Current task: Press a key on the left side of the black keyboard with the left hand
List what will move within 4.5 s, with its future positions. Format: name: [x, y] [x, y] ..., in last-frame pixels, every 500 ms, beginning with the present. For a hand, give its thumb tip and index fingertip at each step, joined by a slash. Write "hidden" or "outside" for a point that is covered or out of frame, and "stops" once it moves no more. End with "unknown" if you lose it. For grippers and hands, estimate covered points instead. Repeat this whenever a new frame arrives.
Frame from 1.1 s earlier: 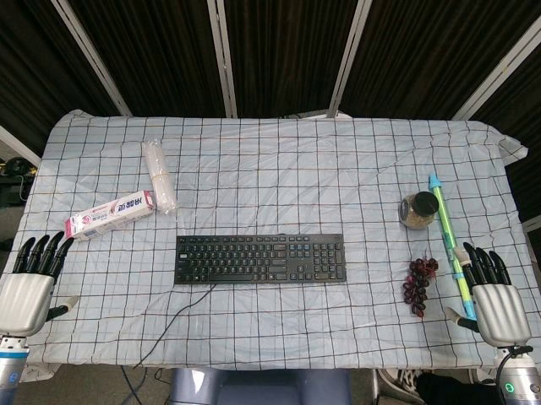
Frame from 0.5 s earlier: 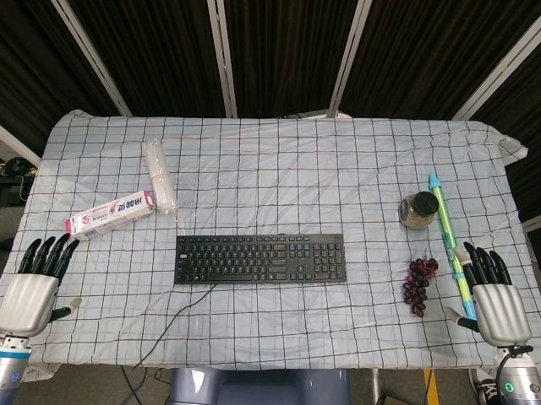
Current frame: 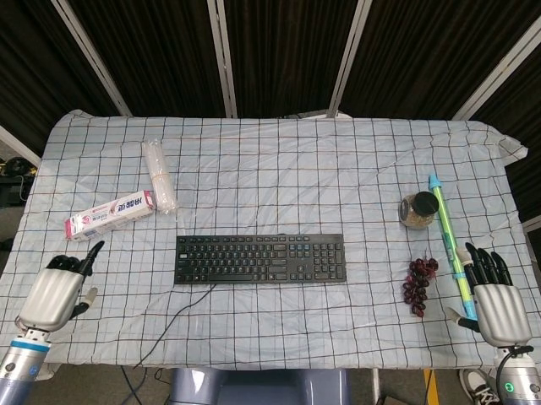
left robot hand: [95, 289]/[103, 241] [129, 285]/[150, 250] [160, 286]/[184, 259] [176, 287]/[199, 267] [183, 290]/[205, 272] [186, 292]/[208, 273] [186, 291]/[208, 271] [180, 280]/[200, 253] [139, 281]/[150, 235] [92, 298]/[91, 238]

